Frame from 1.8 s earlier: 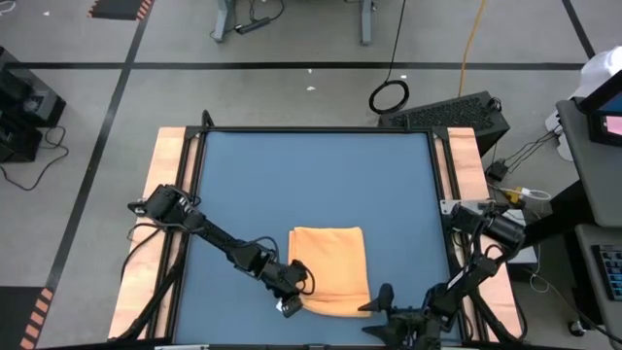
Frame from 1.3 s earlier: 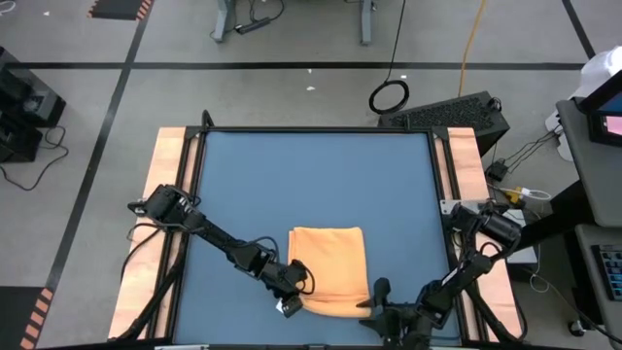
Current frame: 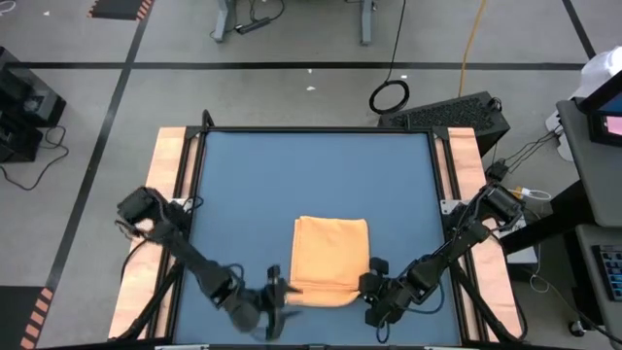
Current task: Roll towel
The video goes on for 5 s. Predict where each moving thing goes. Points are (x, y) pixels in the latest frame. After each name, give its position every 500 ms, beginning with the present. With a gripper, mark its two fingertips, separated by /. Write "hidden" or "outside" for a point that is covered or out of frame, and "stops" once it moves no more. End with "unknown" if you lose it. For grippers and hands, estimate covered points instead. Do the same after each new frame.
orange towel: (329, 262) (329, 258) (330, 258) (330, 258) (330, 255) (329, 253) stops
robot's left gripper: (302, 291)/(303, 310) (306, 290)/(307, 310) (310, 292)/(310, 295) (311, 289)/(311, 290) (310, 289)/(310, 289) (311, 286)/(312, 287) (311, 284)/(312, 286) (306, 263)/(310, 276) (303, 278)/(303, 295) (304, 266)/(305, 281) (305, 274)/(304, 284)
robot's right gripper: (355, 294)/(355, 293) (354, 292)/(354, 292) (355, 293)/(355, 292) (365, 307)/(362, 293) (357, 313)/(355, 299) (352, 295)/(353, 281) (353, 285)/(355, 273) (355, 282)/(355, 279) stops

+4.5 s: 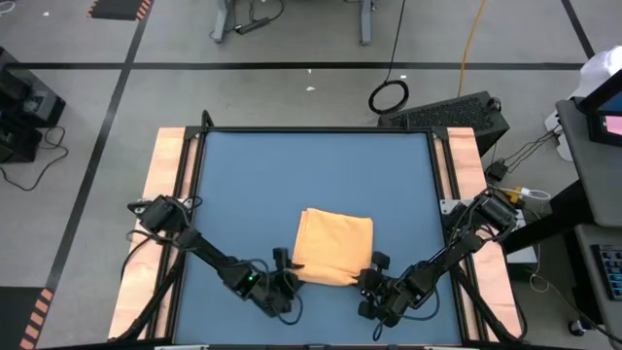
robot's left gripper: (304, 266)/(305, 282) (305, 275)/(304, 284) (302, 284)/(302, 287) (302, 285)/(302, 287) (302, 285)/(302, 287) (303, 281)/(304, 288) (302, 268)/(302, 288) (303, 273)/(303, 291) (304, 276)/(304, 290) (303, 279)/(303, 301) (301, 271)/(302, 290)
robot's right gripper: (354, 282)/(355, 279) (354, 282)/(355, 280) (362, 302)/(361, 288) (357, 303)/(356, 286) (353, 288)/(353, 274) (352, 283)/(354, 276) stops

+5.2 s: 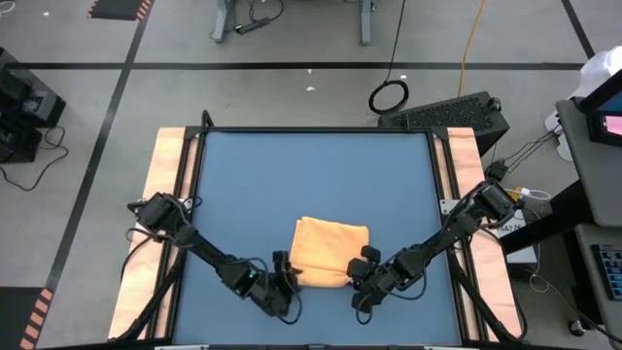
robot's left gripper: (301, 271)/(301, 289) (304, 275)/(304, 278) (306, 277)/(306, 280) (307, 273)/(308, 276) (307, 274)/(307, 277) (304, 276)/(304, 281) (308, 264)/(306, 283) (302, 277)/(300, 295) (303, 270)/(303, 279) stops
robot's right gripper: (351, 283)/(352, 280) (355, 291)/(355, 281) (363, 306)/(360, 291) (359, 289)/(358, 275) (357, 280)/(356, 268) (356, 279)/(356, 277) (353, 279)/(353, 278) (351, 277)/(351, 275) (352, 279)/(352, 277) (361, 286)/(360, 276) (356, 291)/(355, 277)

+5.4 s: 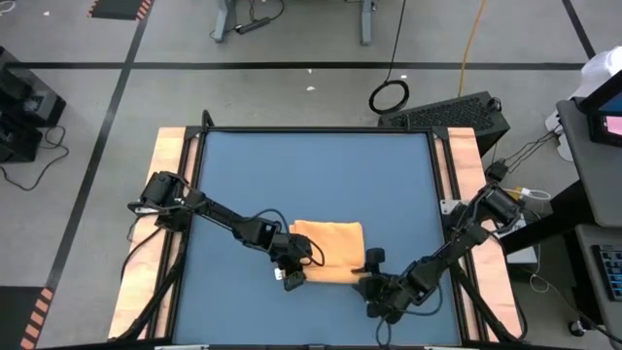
robot's left gripper: (304, 276)/(304, 278) (305, 273)/(305, 275) (305, 264)/(306, 279) (298, 269)/(296, 288) (296, 262)/(295, 279) (297, 264)/(297, 272) stops

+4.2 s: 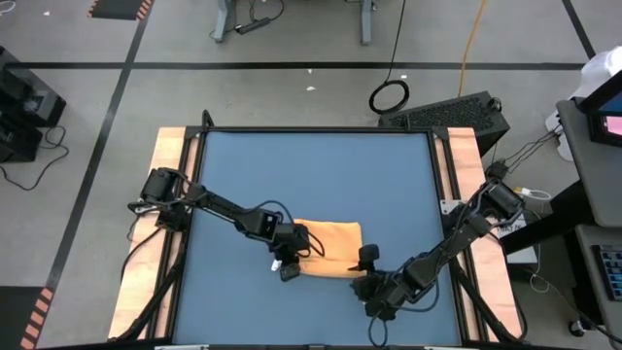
robot's left gripper: (297, 267)/(298, 270) (297, 267)/(298, 270) (297, 267)/(298, 269) (298, 267)/(298, 272) (297, 251)/(296, 269) (301, 257)/(300, 277) (300, 258)/(299, 275) (299, 264)/(299, 267) stops
robot's right gripper: (350, 283)/(349, 269) (351, 280)/(350, 267) (350, 274)/(349, 264) (349, 272)/(349, 266) (348, 265)/(348, 263) (347, 260)/(347, 258) (347, 260)/(347, 258) (348, 260)/(347, 255) (354, 269)/(352, 254) (348, 271)/(346, 257) (346, 266)/(343, 252)

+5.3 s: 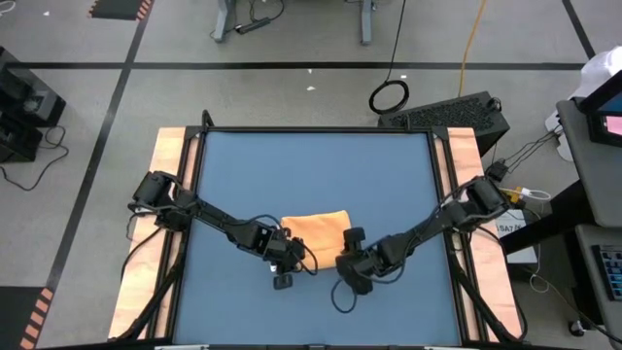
robot's left gripper: (296, 264)/(296, 267) (296, 264)/(296, 267) (298, 252)/(298, 268) (304, 255)/(302, 278) (301, 256)/(301, 270) (302, 262)/(302, 264) (299, 253)/(299, 255) (298, 252)/(298, 254) (298, 244)/(299, 250) (297, 238)/(298, 258) (299, 243)/(298, 261)
robot's right gripper: (345, 267)/(343, 252) (345, 259)/(345, 255) (348, 269)/(348, 268) (345, 264)/(345, 262) (344, 264)/(344, 262) (347, 262)/(347, 257) (351, 269)/(349, 254) (346, 257)/(345, 242) (345, 252)/(345, 250) stops

